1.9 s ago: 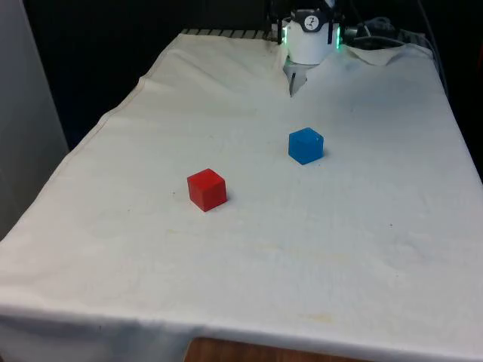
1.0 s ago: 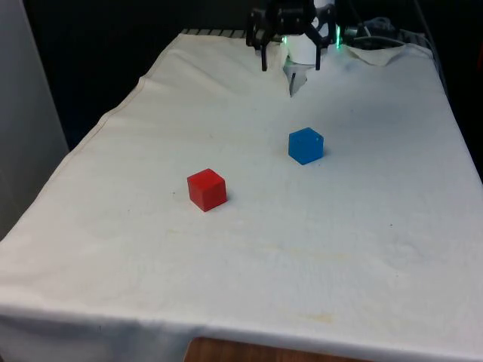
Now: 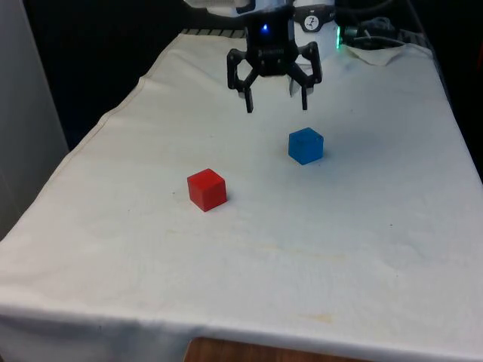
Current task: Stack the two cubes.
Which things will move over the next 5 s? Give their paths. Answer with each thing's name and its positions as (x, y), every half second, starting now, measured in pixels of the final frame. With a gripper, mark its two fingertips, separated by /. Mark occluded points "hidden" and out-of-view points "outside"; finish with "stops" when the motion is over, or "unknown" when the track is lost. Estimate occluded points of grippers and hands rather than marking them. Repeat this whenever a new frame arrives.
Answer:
black two-finger gripper: (250, 112)/(305, 109) (243, 114)/(297, 112) (241, 113)/(295, 112) (240, 115)/(293, 115) (236, 114)/(287, 117) (230, 111)/(280, 120) (225, 109)/(272, 123) (224, 121)/(269, 137) (218, 139)/(259, 157) (203, 150)/(242, 170) (188, 160)/(224, 183)

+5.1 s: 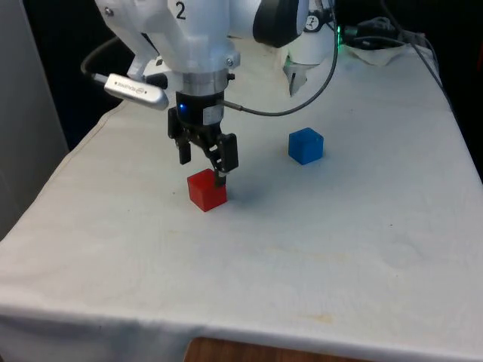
red cube: (207, 189) (207, 189) (207, 189) (207, 189) (206, 190) (206, 190) (205, 170) (211, 147) (224, 131) (246, 118) (275, 111)
black two-finger gripper: (185, 162)/(220, 186) (177, 173)/(209, 198) (182, 176)/(211, 202) (186, 177)/(215, 204) (189, 180)/(213, 203) (191, 183)/(212, 203) (190, 163)/(211, 183) (195, 142)/(217, 160) (207, 129)/(232, 144) (230, 118)/(256, 132) (258, 113)/(285, 125)

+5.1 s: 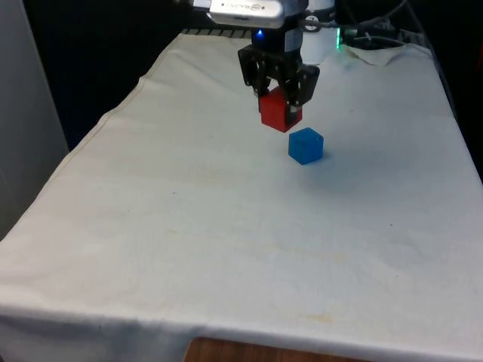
red cube: (281, 109) (298, 104) (315, 102) (322, 100) (321, 103) (315, 109) (311, 117) (308, 124) stops
black two-finger gripper: (263, 112)/(291, 124) (281, 106)/(309, 116) (298, 104)/(326, 114) (306, 104)/(334, 113) (305, 106)/(332, 114) (300, 111)/(326, 119) (295, 119)/(321, 128) (291, 123)/(321, 134) (285, 118)/(325, 131) (282, 108)/(325, 120) (278, 93)/(324, 104)

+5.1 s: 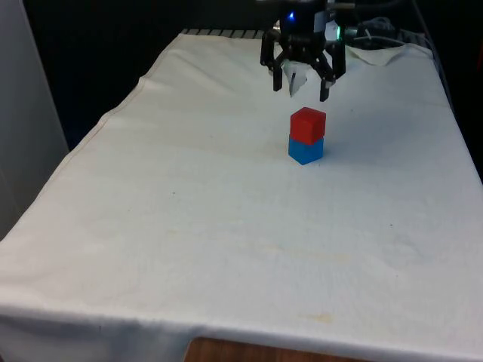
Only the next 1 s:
black two-finger gripper: (277, 90)/(324, 100) (275, 82)/(326, 90) (275, 78)/(328, 83)

